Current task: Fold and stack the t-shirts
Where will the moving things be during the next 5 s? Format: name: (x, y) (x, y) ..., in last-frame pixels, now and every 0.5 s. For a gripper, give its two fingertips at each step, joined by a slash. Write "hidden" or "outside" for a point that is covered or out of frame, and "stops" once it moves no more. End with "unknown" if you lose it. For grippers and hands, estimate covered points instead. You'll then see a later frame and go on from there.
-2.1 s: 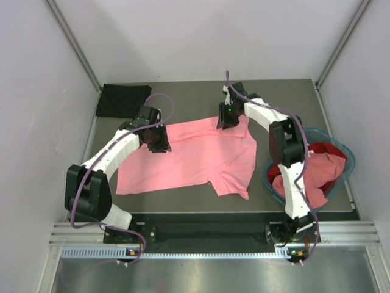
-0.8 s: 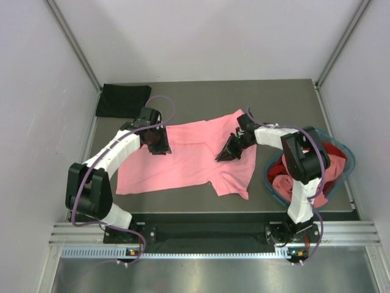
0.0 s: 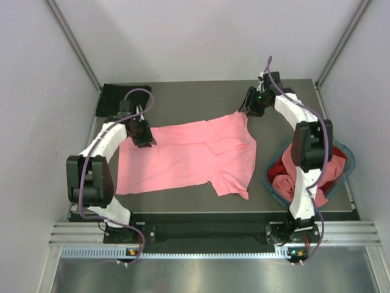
pink t-shirt: (194, 157) (194, 157) (194, 157) (194, 157) (194, 157) (194, 157) (194, 157) (194, 154) (193, 148) (192, 143) (192, 143)
robot's left gripper: (152, 145)/(156, 144) (141, 142)/(144, 140) (139, 138)/(142, 135) (136, 136)/(140, 133) (126, 136)/(133, 129) (119, 136)/(127, 130) (122, 131)/(124, 129) (123, 129)/(123, 129) (121, 123)/(121, 123) (117, 122)/(120, 119) (106, 140)/(115, 132)
robot's right gripper: (239, 112)/(246, 115) (236, 108)/(242, 111) (246, 106)/(246, 106) (241, 107)/(245, 110) (236, 110)/(243, 114) (234, 109)/(241, 112) (234, 112)/(239, 114) (240, 110)/(240, 110) (240, 102)/(240, 102) (240, 97)/(242, 98) (253, 105)/(262, 108)

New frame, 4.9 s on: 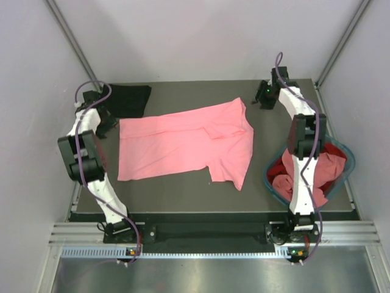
pink t-shirt: (192, 143) (192, 143) (192, 143) (192, 143) (192, 143) (192, 143) (192, 143) (192, 143) (191, 141) (190, 137) (190, 133)
robot's left gripper: (106, 137)/(115, 129) (118, 173)/(125, 164) (116, 185)/(120, 174) (119, 186)/(122, 178) (120, 181)/(121, 179) (120, 180)/(121, 179) (120, 180)/(121, 179) (120, 180)/(120, 180) (114, 169)/(114, 169) (116, 162)/(116, 162) (116, 152)/(116, 152)
robot's right gripper: (252, 104)/(260, 108) (231, 139)/(241, 139) (235, 168)/(244, 166) (239, 179)/(248, 177) (240, 187)/(248, 187) (238, 185)/(243, 185) (238, 186)/(238, 186) (248, 176)/(248, 176) (252, 150)/(252, 150) (256, 129)/(256, 129) (251, 124)/(251, 124)

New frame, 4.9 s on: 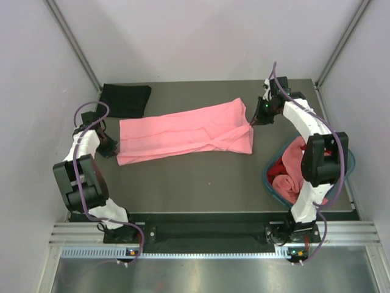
robot's left gripper: (116, 154)/(116, 154) (116, 147)/(116, 147) (116, 140)/(116, 140) (117, 137)/(117, 137) (118, 138)/(118, 138) (116, 137)/(120, 135) (113, 145)/(120, 139) (135, 151)/(140, 146) (138, 149)/(141, 146) stops
robot's right gripper: (252, 124)/(252, 124) (249, 117)/(249, 117) (247, 114)/(247, 114) (247, 112)/(247, 112) (245, 112)/(245, 112) (244, 110)/(246, 110) (240, 109)/(248, 112) (220, 133)/(227, 134) (219, 136)/(223, 137) (216, 124)/(216, 124) (204, 106)/(209, 107)

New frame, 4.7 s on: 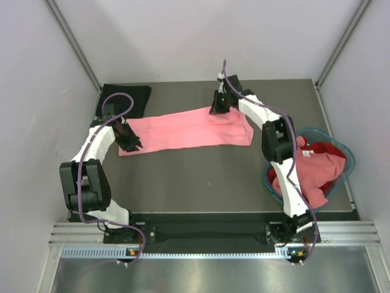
robot's left gripper: (139, 149)/(142, 147) (140, 150)/(143, 148) (140, 150)/(143, 148) (141, 152)/(144, 150) (142, 153)/(144, 150) (143, 152)/(146, 150) (144, 152)/(148, 148) (125, 153)/(133, 147) (125, 160)/(133, 153) (128, 160)/(134, 154) (130, 157)/(136, 151)
robot's right gripper: (209, 114)/(210, 114) (214, 110)/(220, 111) (230, 116)/(231, 116) (235, 124)/(236, 125) (233, 123)/(235, 123) (225, 109)/(227, 110) (224, 107)/(230, 108) (241, 132)/(254, 137) (242, 137)/(253, 143) (244, 134)/(248, 135) (252, 119)/(252, 119)

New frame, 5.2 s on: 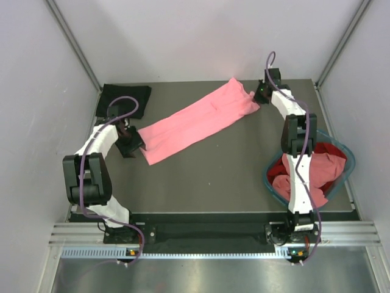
pink t-shirt: (198, 121) (198, 121) (198, 121) (198, 121) (198, 122) (199, 122) (200, 123) (206, 133) (212, 144) (213, 147) (213, 147)
robot's left gripper: (135, 156)/(144, 149) (125, 134)/(136, 127) (126, 147)/(135, 140) (112, 148)/(120, 139) (107, 148)/(115, 139) (107, 148)/(115, 139) (119, 144)/(128, 136) (150, 157)/(159, 151) (171, 161)/(180, 157) (180, 142)/(188, 138) (180, 148)/(187, 143)
robot's right gripper: (254, 101)/(255, 101) (251, 99)/(262, 104) (193, 129)/(204, 134) (160, 149)/(167, 157) (156, 156)/(162, 162) (155, 159)/(158, 162) (172, 166)/(172, 166) (216, 201)/(218, 200) (233, 141)/(245, 144) (247, 107)/(256, 111) (249, 103)/(253, 105)

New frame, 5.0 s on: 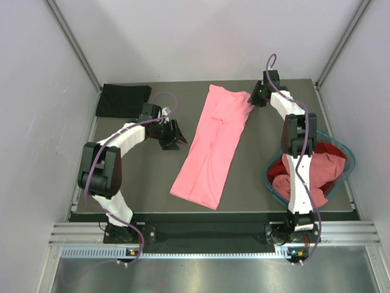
pink t-shirt: (213, 147) (216, 142) (218, 140) (218, 140) (218, 140) (218, 140) (218, 141) (218, 141) (217, 143) (218, 139) (222, 127)
robot's left gripper: (180, 148)/(188, 144) (178, 153)/(186, 149) (176, 175)/(185, 171) (175, 188)/(183, 186) (177, 184)/(185, 182) (179, 184)/(183, 183) (181, 184)/(181, 184) (182, 186)/(182, 186) (178, 192)/(178, 192) (182, 178)/(182, 178) (196, 140)/(196, 140)
robot's right gripper: (249, 102)/(252, 104) (247, 90)/(248, 91) (253, 98)/(266, 103) (230, 171)/(243, 173) (221, 186)/(234, 191) (220, 192)/(231, 196) (225, 194)/(226, 195) (229, 198)/(229, 198) (228, 202)/(228, 202) (229, 189)/(229, 189) (240, 151)/(240, 151)

